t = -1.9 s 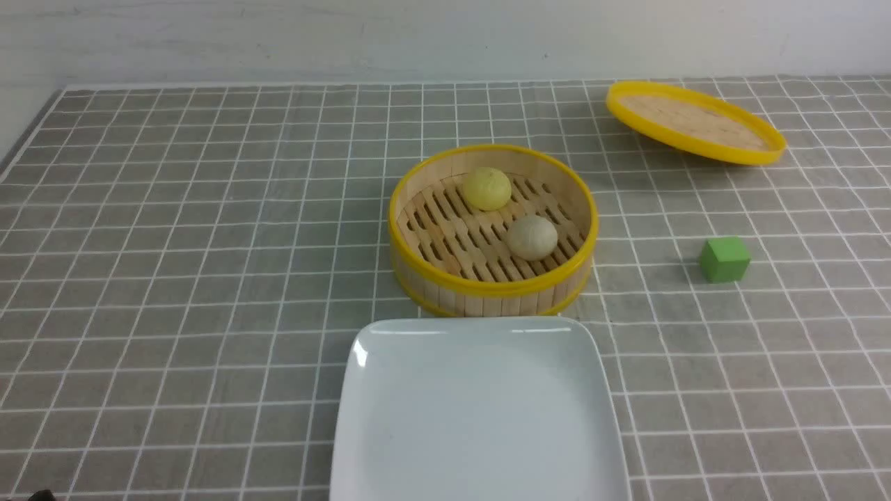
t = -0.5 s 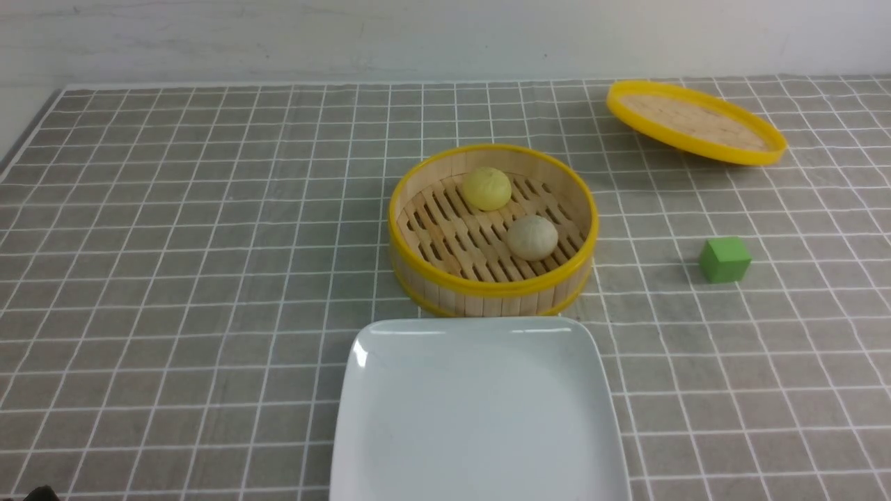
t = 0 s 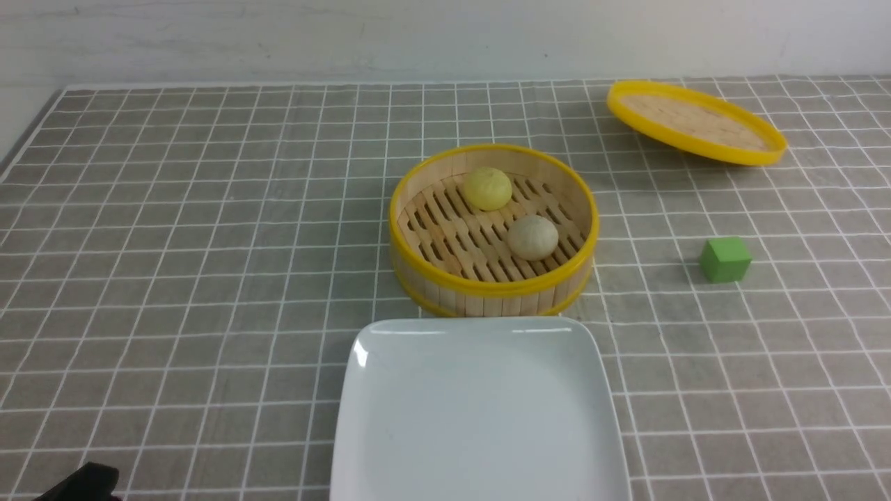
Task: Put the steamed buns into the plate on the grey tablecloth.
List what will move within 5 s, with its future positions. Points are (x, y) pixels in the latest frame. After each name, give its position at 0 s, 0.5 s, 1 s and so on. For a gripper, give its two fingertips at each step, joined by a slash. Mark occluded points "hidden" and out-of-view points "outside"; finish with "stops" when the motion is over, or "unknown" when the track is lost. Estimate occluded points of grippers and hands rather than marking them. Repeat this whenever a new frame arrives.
beige steamed bun: (532, 237) (532, 237) (532, 237) (539, 283) (552, 361) (564, 438) stops
robot's left gripper: outside/(101, 476) (79, 420)/(79, 420) (171, 418)/(171, 417) (151, 424)/(169, 417) (148, 424)/(169, 417) (138, 406)/(162, 397) (156, 297)/(191, 283) (414, 175)/(456, 170) (461, 173)/(499, 168) (476, 197)/(483, 196) outside
robot's right gripper: outside outside (631, 270)/(642, 267) (527, 220)/(559, 206) (559, 196)/(562, 195) (562, 422)/(571, 416) (604, 343)/(613, 338) (887, 417)/(887, 417) (853, 422)/(853, 422) (831, 422)/(832, 422) (833, 413)/(835, 413)

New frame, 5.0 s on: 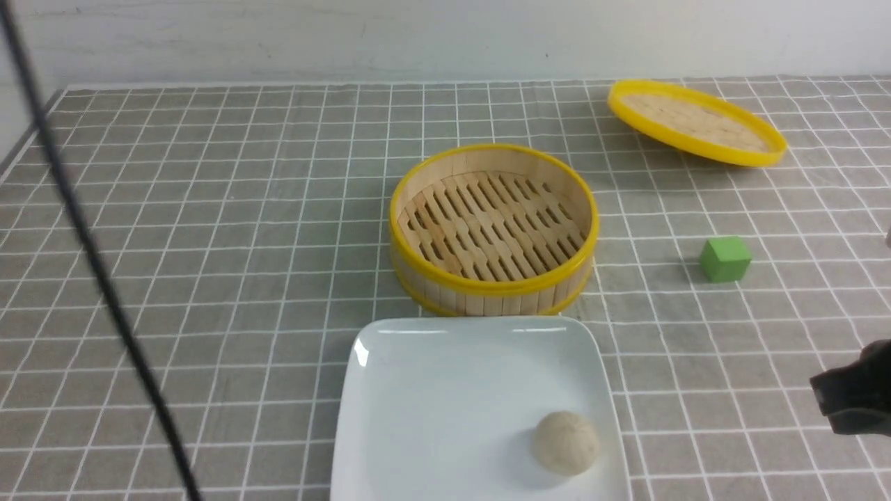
yellow steamed bun: hidden hidden (412, 403) (451, 423) stops
robot's left gripper: outside (373, 393)/(376, 393) (384, 396)/(413, 393) (376, 366)/(420, 362) (370, 342)/(410, 340) (376, 323)/(399, 322) (340, 301)/(363, 303) (70, 349)/(70, 350) (170, 371)/(170, 371) (145, 410)/(147, 410) outside
robot's right gripper: (833, 413)/(835, 413) (829, 400)/(831, 399) outside outside outside outside outside outside stops

